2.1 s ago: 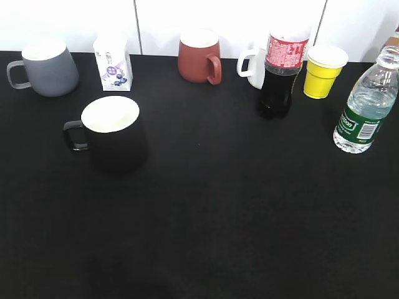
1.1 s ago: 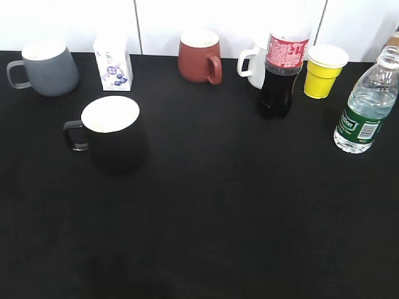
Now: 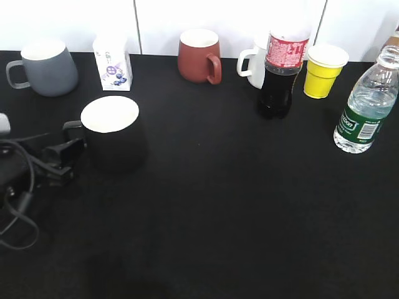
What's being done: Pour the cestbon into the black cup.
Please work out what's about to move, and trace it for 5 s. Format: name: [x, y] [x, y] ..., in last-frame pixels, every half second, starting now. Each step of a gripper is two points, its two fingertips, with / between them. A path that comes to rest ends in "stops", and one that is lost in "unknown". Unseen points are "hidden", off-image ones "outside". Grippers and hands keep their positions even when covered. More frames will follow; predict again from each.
black cup with white interior: [112, 135] [119, 136] [132, 131] [139, 105] [139, 103] [139, 103] [139, 103] [169, 120] [215, 133] [257, 137] [282, 143]
green-label Cestbon water bottle: [368, 103] [368, 103] [368, 103] [368, 103] [368, 103] [368, 103] [370, 100] [360, 81] [354, 62] [355, 50] [354, 43]
robot's left gripper: [50, 139]/[77, 142] [65, 124]/[89, 125] [113, 111]/[115, 113] [120, 72]/[123, 73] [121, 72]/[123, 73] [120, 72]/[123, 73] [121, 72]/[123, 73] [134, 80]/[136, 82] [244, 92]/[247, 94] [257, 93]/[260, 95] [265, 91]/[268, 93]
robot's right gripper: outside outside outside outside outside [355, 132]/[396, 130] [336, 114]/[368, 111] [327, 116]/[353, 109] [321, 46]/[348, 20] [319, 46]/[338, 8] [325, 42]/[340, 4]

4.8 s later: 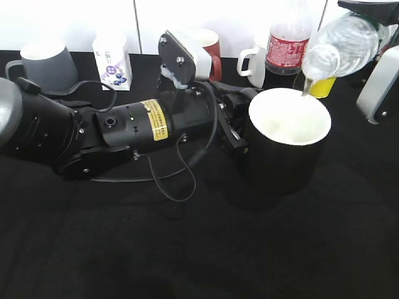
black cup with white interior: [282, 140] [282, 147] [282, 150] [276, 146] [230, 105] [167, 100] [133, 107] stops
green-label Cestbon water bottle: [355, 42] [351, 45] [350, 42] [350, 41] [356, 27] [361, 19] [365, 16] [368, 32] [367, 77] [357, 103] [357, 103]
robot's left gripper: [261, 97]/[264, 99] [267, 100]/[270, 102] [264, 105]/[266, 107] [259, 113]/[261, 115] [232, 72]/[235, 73] [126, 69]/[128, 70] [107, 90]/[109, 90] [76, 112]/[89, 114] [56, 62]/[71, 66] [61, 67]/[76, 72] [24, 87]/[41, 88]
robot's right gripper: [325, 41]/[343, 2] [327, 38]/[341, 1] [334, 29]/outside [336, 26]/outside [315, 34]/[340, 10] [317, 28]/[339, 16] [323, 19]/[346, 9] [339, 10]/[363, 5] [329, 105]/[354, 100] [331, 153]/[366, 146] [387, 81]/outside

